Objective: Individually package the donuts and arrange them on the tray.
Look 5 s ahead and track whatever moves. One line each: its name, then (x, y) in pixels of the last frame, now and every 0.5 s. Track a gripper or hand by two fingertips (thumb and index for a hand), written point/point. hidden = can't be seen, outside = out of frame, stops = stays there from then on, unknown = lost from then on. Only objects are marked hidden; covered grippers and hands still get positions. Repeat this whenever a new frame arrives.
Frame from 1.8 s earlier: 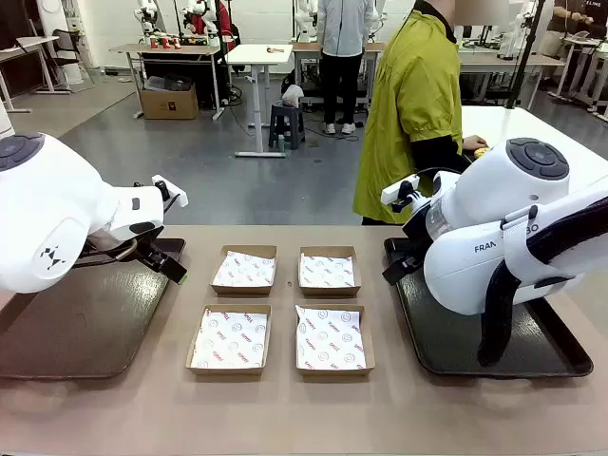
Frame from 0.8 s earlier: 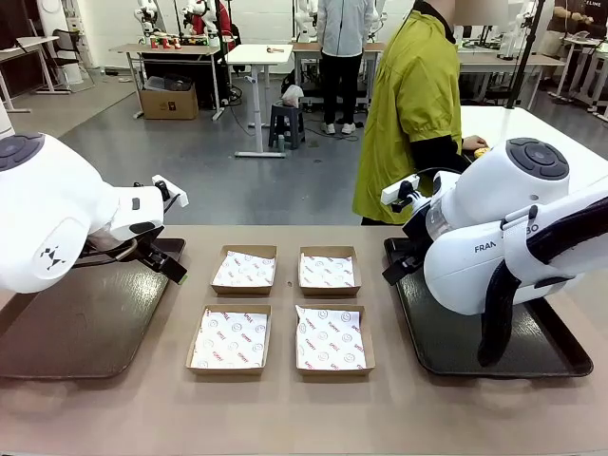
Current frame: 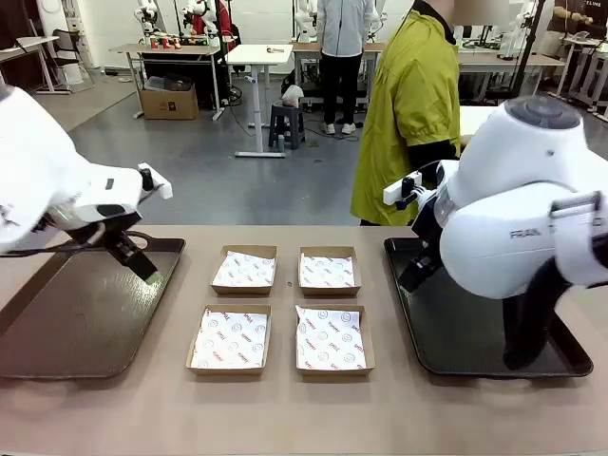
chocolate sprinkled donut: hidden hidden hidden (431, 159) (361, 166) (301, 174) (287, 185) (281, 193) (271, 199) (268, 204) (274, 199)
red glazed donut: hidden hidden hidden (453, 150) (392, 163) (341, 175) (331, 188) (330, 197) (322, 202) (319, 206) (325, 201)
purple sprinkled donut: hidden hidden (452, 151) (402, 147) (344, 152) (296, 158) (289, 166) (284, 171) (273, 177) (268, 180) (275, 177)
yellow glazed donut: hidden (464, 147) (456, 142) (424, 140) (376, 149) (336, 159) (334, 168) (333, 174) (323, 179) (318, 182) (324, 179)
small black serving tray: hidden hidden (465, 156) (425, 156) (366, 164) (317, 172) (307, 183) (303, 190) (293, 196) (289, 199) (296, 195)
hand on the left: outside outside (450, 162)/(446, 168) (390, 160)/(384, 166) (319, 160)/(313, 166) (259, 162)/(253, 168) (247, 171)/(242, 176) (238, 176)/(233, 182) (225, 182)/(220, 189) (219, 188)/(215, 194) (228, 183)/(224, 189)
hand on the right: (477, 144)/(483, 146) outside (461, 134)/(468, 134) (443, 139)/(450, 138) (399, 153)/(407, 155) (364, 166)/(372, 170) (364, 175)/(372, 181) (368, 182)/(376, 188) (360, 187)/(367, 192) (355, 190)/(363, 194) (360, 186)/(367, 190)
robot's left gripper: (158, 283)/(131, 257) (117, 267)/(90, 239) (121, 271)/(95, 244) (113, 238)/(111, 243) (26, 178)/(60, 223) (17, 199)/(34, 244) (9, 209)/(22, 254) stops
robot's right gripper: (436, 264)/(404, 289) (467, 255)/(433, 289) (457, 260)/(423, 287) (457, 235)/(442, 225) (520, 245)/(548, 203) (550, 277)/(568, 236) stops

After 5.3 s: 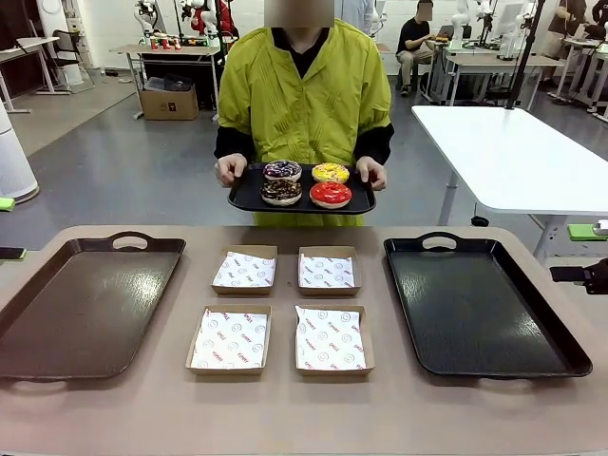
chocolate sprinkled donut: (281, 192) (290, 188) (294, 185) (296, 183) stops
red glazed donut: (331, 195) (338, 191) (342, 186) (343, 184) stops
purple sprinkled donut: (282, 172) (289, 168) (293, 165) (295, 164) stops
yellow glazed donut: (331, 174) (336, 170) (339, 167) (340, 166) stops
small black serving tray: (303, 189) (310, 185) (314, 182) (316, 180) stops
hand on the left: (237, 176)/(233, 181) (248, 172)/(242, 178) (252, 171)/(246, 176) (253, 170)/(248, 175) stops
hand on the right: (365, 180)/(372, 185) (369, 177)/(377, 181) (372, 177)/(380, 179) (372, 177)/(381, 178) (373, 176)/(381, 178) (374, 176)/(381, 177) (375, 175)/(382, 177) (377, 174)/(384, 177) stops
robot's left gripper: (12, 209)/(23, 254) (97, 194)/(74, 228) (190, 273)/(144, 283) (209, 319)/(164, 319) (211, 321)/(167, 320) (210, 321)/(166, 321) (212, 316)/(167, 317) (218, 328)/(171, 329) (206, 340)/(199, 340) (202, 338)/(202, 338) (203, 334)/(203, 334)

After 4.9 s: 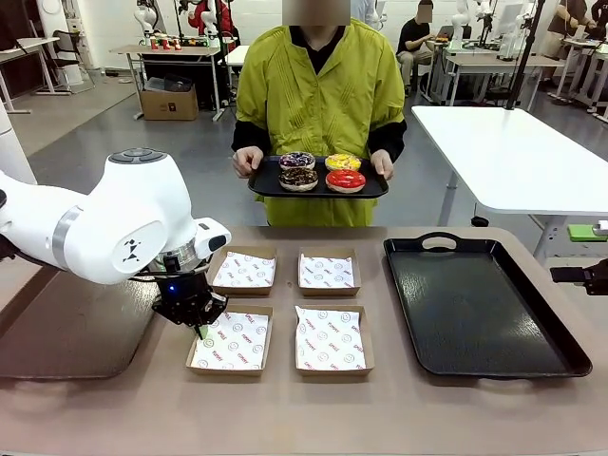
paper-lined cardboard box: (231, 340) (228, 306) (229, 269) (238, 229) (245, 222) (244, 222) (245, 223) (245, 224) (241, 223) (215, 226) (165, 256)
chocolate sprinkled donut: (298, 180) (299, 181) (299, 182) (297, 175) (289, 168) (267, 199) (253, 218) (247, 225) (244, 225) (223, 229) (176, 260)
red glazed donut: (345, 180) (345, 182) (345, 182) (345, 180) (345, 184) (349, 185) (351, 185) (342, 183) (328, 184) (328, 186) (336, 184)
purple sprinkled donut: (297, 162) (297, 163) (298, 163) (298, 161) (297, 165) (300, 166) (300, 168) (292, 166) (278, 168) (277, 169) (285, 167)
yellow glazed donut: (343, 163) (343, 164) (343, 164) (343, 163) (343, 166) (345, 167) (346, 167) (338, 167) (325, 169) (324, 170) (332, 168)
small black serving tray: (318, 178) (318, 178) (318, 178) (318, 177) (317, 180) (321, 182) (322, 182) (314, 181) (299, 182) (299, 184) (307, 181)
hand on the left: (255, 168)/(250, 174) (258, 157)/(250, 164) (279, 151)/(269, 162) (303, 164)/(310, 175) (290, 158)/(302, 163) (274, 180)/(284, 188) (272, 175)/(268, 182) (242, 167)/(235, 173) (231, 170)/(227, 177) (232, 176)/(227, 183) (240, 173)/(236, 180)
hand on the right: (380, 173)/(386, 176) (380, 173)/(386, 176) (380, 174)/(386, 176) (380, 173)/(386, 176) (380, 176)/(385, 179) (382, 176)/(388, 178) (384, 175)/(390, 178) (377, 175)/(382, 178) (363, 177)/(368, 181) (363, 178)/(368, 182) (371, 176)/(376, 179)
robot's left gripper: (203, 335)/(203, 335) (203, 323)/(203, 323) (196, 258)/(196, 258) (211, 218)/(211, 218) (218, 214)/(217, 214) (217, 213)/(217, 213) (217, 214)/(216, 214) (216, 214)/(216, 214) (216, 214)/(216, 214) (177, 211)/(177, 211) (89, 258)/(89, 258)
robot's right gripper: (554, 274)/(570, 234) (554, 274)/(570, 234) (554, 274)/(570, 234) (554, 274)/(570, 234) (554, 274)/(570, 234) (554, 274)/(570, 234) (554, 274)/(570, 234) (554, 274)/(570, 234) (554, 274)/(570, 234) (516, 246)/(516, 211) (412, 224)/(384, 194)

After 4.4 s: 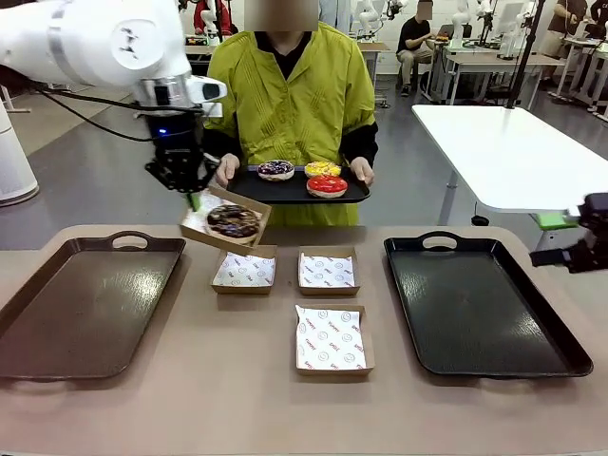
paper-lined cardboard box: (225, 220) (175, 250) (125, 280) (96, 298) (92, 304) (79, 317) (72, 326) (75, 327) (86, 328) (96, 329) (96, 329)
chocolate sprinkled donut: (233, 223) (185, 254) (138, 285) (110, 303) (105, 308) (92, 322) (84, 330) (87, 330) (97, 330) (107, 331) (108, 332)
red glazed donut: (327, 186) (334, 184) (341, 182) (346, 180) stops
purple sprinkled donut: (275, 170) (284, 167) (292, 164) (297, 162) stops
yellow glazed donut: (323, 171) (330, 168) (338, 166) (342, 164) stops
small black serving tray: (297, 184) (305, 182) (313, 179) (318, 177) stops
hand on the left: (230, 177)/(225, 183) (238, 174)/(234, 181) (247, 171)/(243, 178) (252, 168)/(248, 176) (253, 167)/(249, 174) stops
hand on the right: (361, 179)/(367, 182) (369, 176)/(375, 179) (377, 174)/(383, 177) (383, 172)/(388, 174) (384, 171)/(389, 174) (384, 170)/(389, 174) outside outside outside (379, 167)/(386, 171) (379, 166)/(386, 170)
robot's left gripper: (195, 210)/(195, 210) (100, 246)/(100, 246) (65, 284)/(65, 284) (67, 284)/(66, 284) (67, 285)/(66, 285) (43, 309)/(43, 309) (39, 314)/(38, 314) (41, 315)/(41, 315) (58, 316)/(57, 316) (64, 321)/(63, 321) (64, 321)/(64, 321)
robot's right gripper: (531, 259)/(537, 222) (431, 218)/(406, 186) (381, 255)/(345, 235) (383, 255)/(347, 234) (386, 259)/(348, 240) (398, 303)/(347, 296) (393, 323)/(341, 314) (393, 332)/(341, 324) (394, 346)/(343, 339) (392, 343)/(343, 338) (389, 340)/(341, 336)

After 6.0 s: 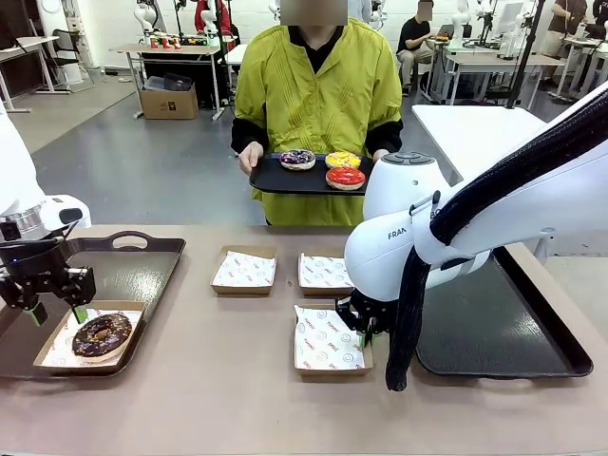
paper-lined cardboard box: (332, 340) (329, 323) (326, 307) (331, 232) (336, 205) (337, 204) (336, 203) (337, 204) (337, 204) (336, 205) (374, 223)
red glazed donut: (345, 178) (343, 176) (342, 175) (341, 173) (339, 174) (336, 170) (322, 149) (319, 158) (333, 199) (332, 204) (368, 224)
purple sprinkled donut: (297, 160) (296, 158) (295, 156) (295, 156) (293, 157) (293, 156) (294, 156) (295, 158) hidden (283, 163) (279, 165)
yellow glazed donut: (343, 162) (342, 160) (341, 158) (340, 157) hidden hidden hidden (339, 160) (336, 162) (331, 164) (326, 166)
small black serving tray: (318, 175) (317, 173) (316, 171) (314, 170) (312, 171) (311, 169) (313, 170) (315, 173) (313, 176) (305, 177) (300, 180)
hand on the left: (254, 165)/(250, 173) (251, 163)/(248, 171) (248, 161)/(246, 170) (289, 145)/(297, 146) (326, 156)/(336, 160) (336, 162)/(346, 172) (325, 140)/(339, 149) (329, 143)/(342, 157) (318, 175)/(324, 195) (244, 169)/(246, 187) (228, 171)/(228, 185)
robot's left gripper: (86, 318)/(37, 320) (86, 317)/(36, 320) (68, 269)/(35, 292) outside outside outside outside outside outside outside outside
robot's right gripper: (369, 345)/(361, 344) (365, 344)/(364, 344) (365, 306)/(364, 306) (380, 216)/(379, 216) (369, 198)/(369, 198) (370, 202)/(370, 202) (370, 200)/(370, 200) (371, 200)/(370, 200) (371, 200)/(370, 200) (371, 200)/(370, 200) (379, 201)/(378, 200)

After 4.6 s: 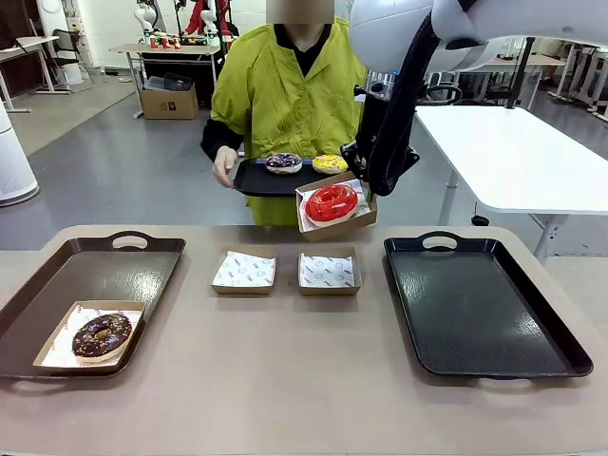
paper-lined cardboard box: (336, 205) (383, 227) (431, 250) (445, 282) (441, 295) (441, 294) (441, 294) (451, 306) (469, 317) (467, 320) (461, 321)
red glazed donut: (332, 205) (377, 229) (423, 252) (438, 287) (433, 298) (433, 296) (433, 296) (444, 309) (461, 320) (460, 323) (453, 323)
purple sprinkled donut: (283, 163) (278, 166) (274, 168) (282, 166) (293, 163) (295, 162) stops
yellow glazed donut: (330, 164) (325, 167) (321, 169) (330, 167) (338, 165) (341, 163) stops
small black serving tray: (304, 178) (299, 180) (295, 183) (304, 180) (313, 180) (316, 177) (318, 176) stops
hand on the left: (229, 168)/(231, 185) (228, 172)/(227, 184) (227, 175)/(224, 184) (237, 172)/(233, 179) (248, 170)/(243, 177) (251, 167)/(246, 174) (253, 165)/(249, 173) stops
hand on the right: outside outside (359, 180)/(365, 185) (370, 176)/(375, 180) (378, 175)/(384, 180) (380, 173)/(386, 178) (382, 172)/(388, 177) stops
robot's left gripper: outside outside (39, 202)/(22, 238) (124, 213)/(91, 233) (168, 227)/(132, 237) (186, 232)/(149, 236) (180, 232)/(143, 237) (193, 230)/(157, 235) (217, 231)/(179, 233) (224, 240)/(186, 241) (226, 251)/(188, 251)
robot's right gripper: (371, 200)/(370, 200) (389, 202)/(388, 202) (472, 234)/(471, 234) (481, 278)/(480, 278) (473, 293)/(473, 293) (474, 291)/(473, 291) (474, 291)/(473, 291) (486, 301)/(485, 301) (506, 316)/(505, 316) (502, 317)/(502, 317) (491, 315)/(490, 315)

